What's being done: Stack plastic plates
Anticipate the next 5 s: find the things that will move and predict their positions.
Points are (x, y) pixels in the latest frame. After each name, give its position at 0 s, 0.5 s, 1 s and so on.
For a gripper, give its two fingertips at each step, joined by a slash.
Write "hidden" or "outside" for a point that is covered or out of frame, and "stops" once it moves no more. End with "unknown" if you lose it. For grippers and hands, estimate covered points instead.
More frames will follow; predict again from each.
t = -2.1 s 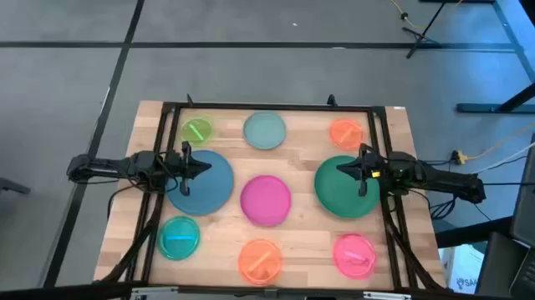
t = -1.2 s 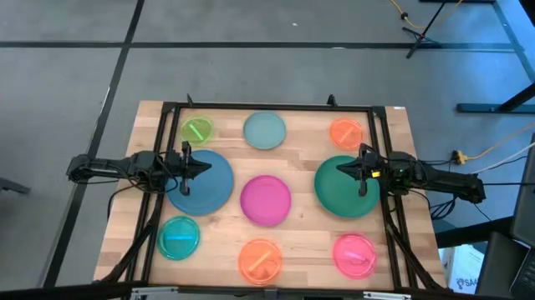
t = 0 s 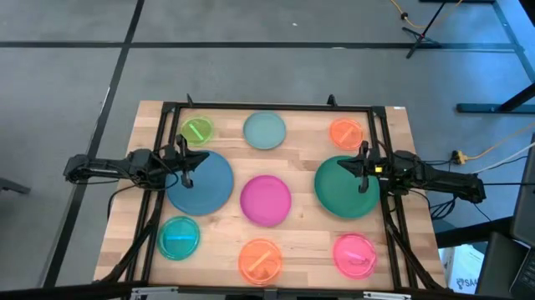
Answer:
large dark green plate: (347, 187) (347, 187) (347, 187) (347, 187) (347, 187) (345, 189) (330, 193) (328, 192) (314, 189) (318, 191) (319, 189)
robot's left gripper: (210, 155)/(210, 155) (218, 159)/(218, 159) (221, 165)/(221, 165) (221, 164)/(221, 165) (221, 164)/(221, 164) (221, 163)/(221, 163) (221, 162)/(221, 162) (219, 156)/(219, 156) stops
robot's right gripper: (338, 163)/(338, 163) (330, 163)/(330, 163) (318, 167)/(318, 165) (318, 175)/(318, 164) (320, 177)/(318, 166) (320, 173)/(319, 168) (322, 163)/(322, 162) (323, 160)/(323, 160) (318, 158)/(318, 158) (326, 160)/(326, 160) (328, 162)/(329, 159)

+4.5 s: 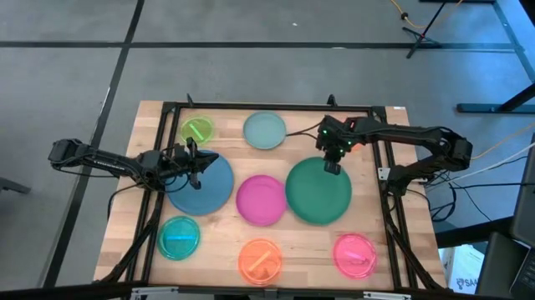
large dark green plate: (318, 191) (319, 189) (320, 188) (320, 187) (317, 187) (314, 187) (313, 187) (313, 187) (312, 188) (312, 188) (291, 181)
robot's right gripper: (326, 160)/(326, 160) (328, 162)/(329, 159) (326, 165)/(328, 159) (325, 164)/(326, 163) (320, 161)/(320, 161) (322, 160)/(323, 160) (320, 161)/(322, 156) (316, 162)/(318, 157) (316, 160)/(316, 160) (320, 160)/(320, 160) (300, 150)/(300, 150)

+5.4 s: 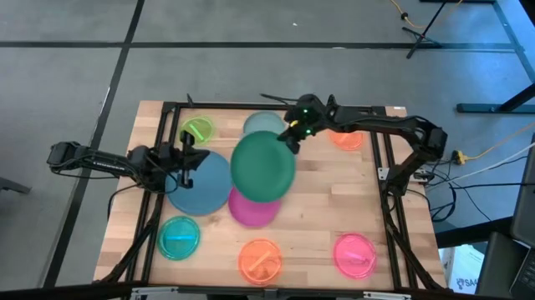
large dark green plate: (262, 167) (234, 166) (211, 172) (201, 179) (200, 181) stops
robot's left gripper: (209, 152)/(209, 152) (202, 143)/(202, 144) (200, 143)/(200, 143) (202, 143)/(202, 144) (202, 144)/(202, 144) (205, 145)/(205, 145) (224, 145)/(224, 145) (254, 170)/(254, 170) (255, 171)/(255, 175) (254, 171)/(255, 178) (253, 175)/(254, 182)
robot's right gripper: (277, 140)/(277, 140) (249, 138)/(249, 138) (226, 145)/(226, 145) (218, 150)/(218, 150) (218, 154)/(219, 152) (225, 157)/(226, 152) (266, 161)/(267, 155) (285, 188)/(285, 181) stops

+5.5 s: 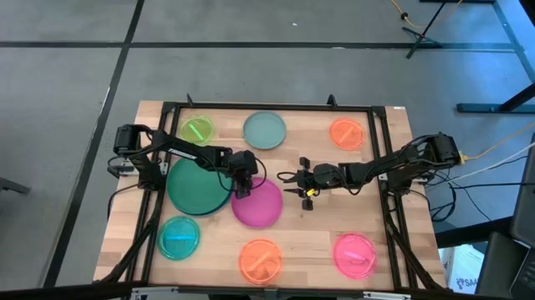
magenta plate: (257, 202) (257, 203) (255, 198) (241, 191) (220, 184) (208, 178) (208, 180) stops
robot's left gripper: (251, 178)/(252, 184) (255, 180)/(255, 181) (254, 173)/(254, 173) (237, 166)/(237, 166) (209, 154)/(209, 155) (194, 161)/(195, 161) (196, 163)/(197, 165) (211, 154)/(213, 159) (240, 151)/(241, 157) (256, 151)/(257, 157) (256, 145)/(257, 151)

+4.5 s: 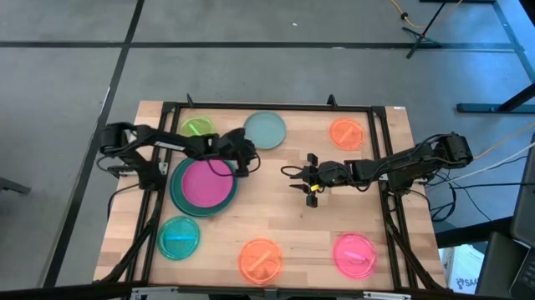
small grey-blue plate: (264, 130) (264, 129) (257, 128) (253, 129) (239, 144) (225, 160) (216, 170) (208, 179) stops
robot's left gripper: (256, 151)/(257, 157) (256, 145)/(257, 151) (256, 145)/(256, 149) (257, 148)/(257, 148) (249, 158)/(249, 159) (214, 189)/(214, 190) (210, 199)/(210, 199) (211, 195)/(212, 202) (223, 202)/(223, 210) (226, 205)/(227, 214) (227, 213)/(226, 221)
robot's right gripper: (290, 185)/(291, 179) (290, 185)/(291, 179) (290, 185)/(291, 178) (290, 185)/(291, 178) (290, 185)/(291, 178) (290, 185)/(291, 178) (290, 185)/(291, 178) (288, 195)/(288, 189) (276, 224)/(275, 217) (269, 241)/(269, 235) (268, 246)/(269, 240)

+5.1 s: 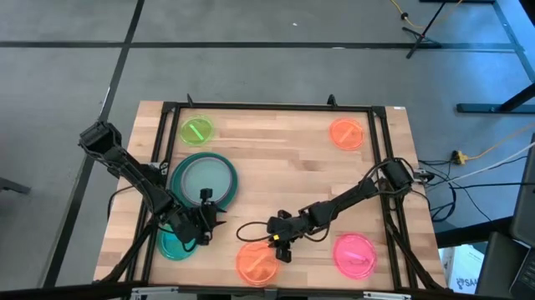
larger translucent orange plate: (257, 262) (249, 241) (240, 220) (221, 190) (208, 176) (209, 177) (208, 179) (206, 181) stops
robot's left gripper: (227, 213)/(226, 221) (226, 213)/(225, 222) (221, 201)/(220, 211) (219, 192)/(220, 201) (220, 194)/(220, 203) (220, 194)/(220, 204) (220, 195)/(220, 205) (223, 201)/(222, 210) (240, 212)/(239, 221) (242, 219)/(239, 228) (236, 212)/(234, 221)
robot's right gripper: (269, 244)/(269, 239) (268, 235)/(268, 234) (249, 200)/(249, 200) (237, 159)/(237, 159) (219, 157)/(219, 156) (220, 161)/(220, 160) (221, 163)/(223, 159) (239, 156)/(242, 149) (281, 153)/(284, 146) (323, 147)/(328, 142) (331, 142)/(336, 138)

